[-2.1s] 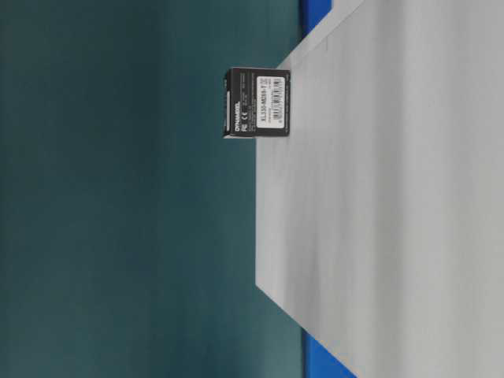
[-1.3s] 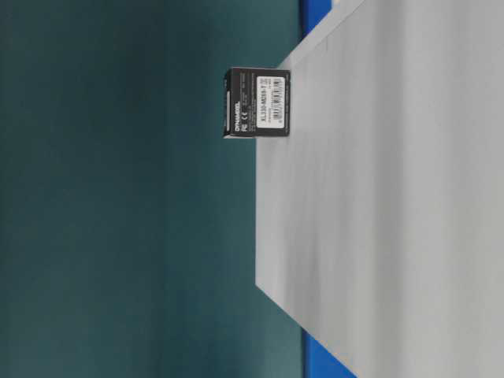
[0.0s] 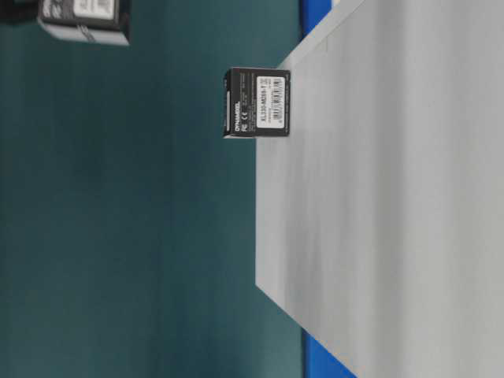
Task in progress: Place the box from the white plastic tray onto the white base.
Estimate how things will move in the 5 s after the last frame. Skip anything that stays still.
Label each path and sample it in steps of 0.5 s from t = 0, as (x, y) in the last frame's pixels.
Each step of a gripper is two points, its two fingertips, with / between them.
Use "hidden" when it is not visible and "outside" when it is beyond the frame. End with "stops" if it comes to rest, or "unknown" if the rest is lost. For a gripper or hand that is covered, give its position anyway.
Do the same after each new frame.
black Dynamixel box: (86, 0) (155, 56) (215, 82) (261, 86) (278, 89) (283, 88) (283, 91) (283, 90) (283, 84) (283, 78) (283, 78)
black robot gripper: (94, 0)/(101, 2) (167, 37)/(167, 57) (229, 70)/(225, 85) (277, 75)/(269, 89) (295, 77)/(285, 91) (301, 75)/(291, 90) (301, 79)/(291, 93) (303, 81)/(290, 96) (305, 80)/(288, 100) (308, 79)/(285, 103) (222, 91)/(209, 108)

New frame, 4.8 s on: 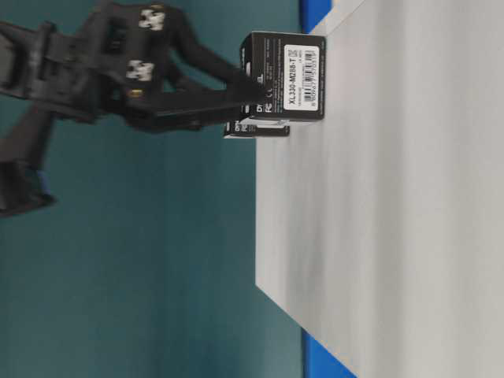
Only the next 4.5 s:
black robot gripper: (266, 91)/(250, 110) (158, 91)/(148, 106) (88, 33)/(88, 50) outside outside outside outside outside outside outside

